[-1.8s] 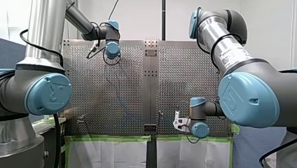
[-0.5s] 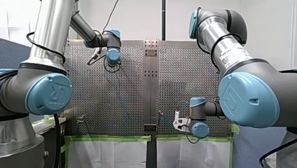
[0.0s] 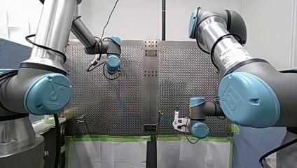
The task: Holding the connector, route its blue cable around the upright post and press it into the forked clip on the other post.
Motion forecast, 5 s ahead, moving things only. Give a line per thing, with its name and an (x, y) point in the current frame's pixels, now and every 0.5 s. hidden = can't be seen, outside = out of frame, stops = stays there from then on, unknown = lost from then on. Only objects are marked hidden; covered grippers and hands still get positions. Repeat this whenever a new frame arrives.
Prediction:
robot's left gripper: (112, 71) (116, 81) (116, 90) (116, 98) (117, 104) (118, 112) (122, 113) (126, 113) (128, 115) (134, 123) (140, 124)

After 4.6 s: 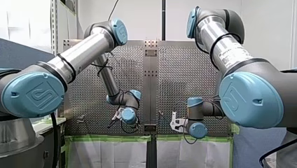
robot's left gripper: (135, 125) (141, 124) (146, 122) (146, 120) (145, 120) (144, 121) (145, 121) (145, 120) (145, 119) (146, 119) (150, 119)
robot's right gripper: (185, 122) (186, 122) (187, 122) (187, 123) (183, 122) (181, 122) (178, 123) (178, 123) (177, 123) (178, 123) (181, 123)

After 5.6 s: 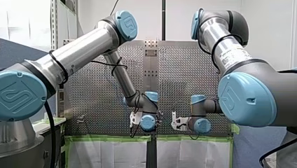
robot's right gripper: (182, 121) (184, 118) (186, 119) (188, 118) (190, 117) (190, 117) (190, 116) stops

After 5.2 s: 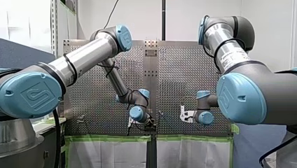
robot's left gripper: (152, 123) (151, 120) (153, 116) (155, 118) (158, 119) (159, 119) (158, 119) (157, 114) (155, 104) (151, 96) (148, 87)

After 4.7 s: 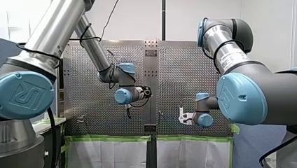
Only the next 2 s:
robot's left gripper: (150, 92) (146, 83) (138, 80) (131, 94) (130, 95)

